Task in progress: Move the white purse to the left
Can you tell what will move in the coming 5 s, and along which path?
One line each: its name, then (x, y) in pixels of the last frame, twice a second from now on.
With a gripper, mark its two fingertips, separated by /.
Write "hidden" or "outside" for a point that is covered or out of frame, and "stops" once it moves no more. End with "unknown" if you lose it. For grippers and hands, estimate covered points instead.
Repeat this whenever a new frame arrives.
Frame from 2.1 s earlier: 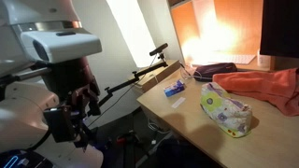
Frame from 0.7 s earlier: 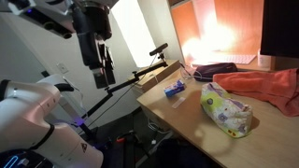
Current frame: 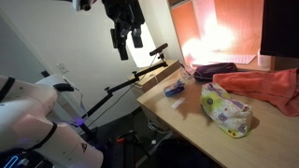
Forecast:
gripper: (140, 48)/(126, 59) (156, 31)/(133, 44) (164, 30)/(140, 37) (166, 30)/(142, 38) (174, 33)/(151, 40) (189, 39)/(170, 44) (204, 49)/(185, 54) (214, 61)/(195, 64) (217, 67)/(198, 69) (210, 69)/(190, 70) (200, 73)/(180, 73)

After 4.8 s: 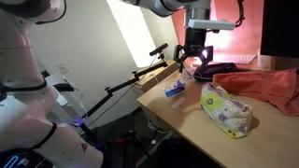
gripper: (202, 72)/(182, 73) (203, 69)/(183, 71) (211, 64)/(193, 69) (211, 66)/(193, 71) (214, 75)/(197, 79) (220, 82)/(203, 86) (224, 85)/(208, 88) (225, 86)/(209, 90) (226, 87)/(210, 90) (227, 89)/(212, 92) (225, 90)/(217, 92)

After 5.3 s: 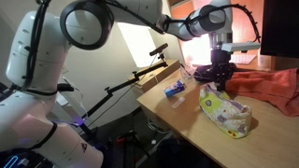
gripper: (223, 90)/(219, 91) (219, 90)/(215, 91) (221, 89)/(208, 91) (222, 89)/(206, 90) (221, 91)/(207, 91) (216, 93)/(212, 93) (214, 93)/(214, 93) (217, 93)/(207, 93) (218, 90)/(200, 89) stops

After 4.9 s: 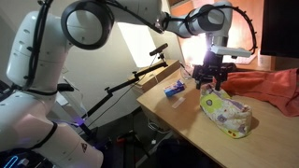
gripper: (216, 90)/(199, 89) (215, 92)/(202, 92) (211, 93)/(207, 93) (215, 93)/(202, 92) (216, 92)/(198, 91) (216, 88)/(199, 88) (210, 84)/(193, 86) (211, 86)/(194, 87) (211, 94)/(194, 94) (212, 94)/(195, 95) (214, 93)/(197, 94)

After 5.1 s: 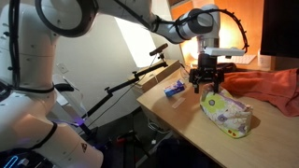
gripper: (215, 92)/(198, 93) (218, 90)/(200, 92) (220, 88)/(204, 91) (226, 90)/(212, 95) (224, 91)/(209, 96) (225, 91)/(209, 96) (224, 89)/(207, 95) (221, 88)/(203, 94) stops

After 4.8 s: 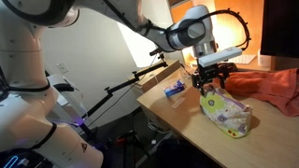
white floral purse: (226, 112) (226, 112) (226, 112) (227, 112) (226, 112) (225, 112) (225, 112) (228, 115) (232, 119) (236, 123) (240, 126)
gripper: (222, 88)/(204, 95) (222, 90)/(203, 96) (220, 91)/(208, 95) (216, 94)/(212, 95) (215, 94)/(214, 94) (216, 93)/(215, 94) (216, 88)/(215, 89) (216, 90)/(215, 90) (222, 96)/(221, 96) (228, 98)/(227, 98) (230, 98)/(229, 98)

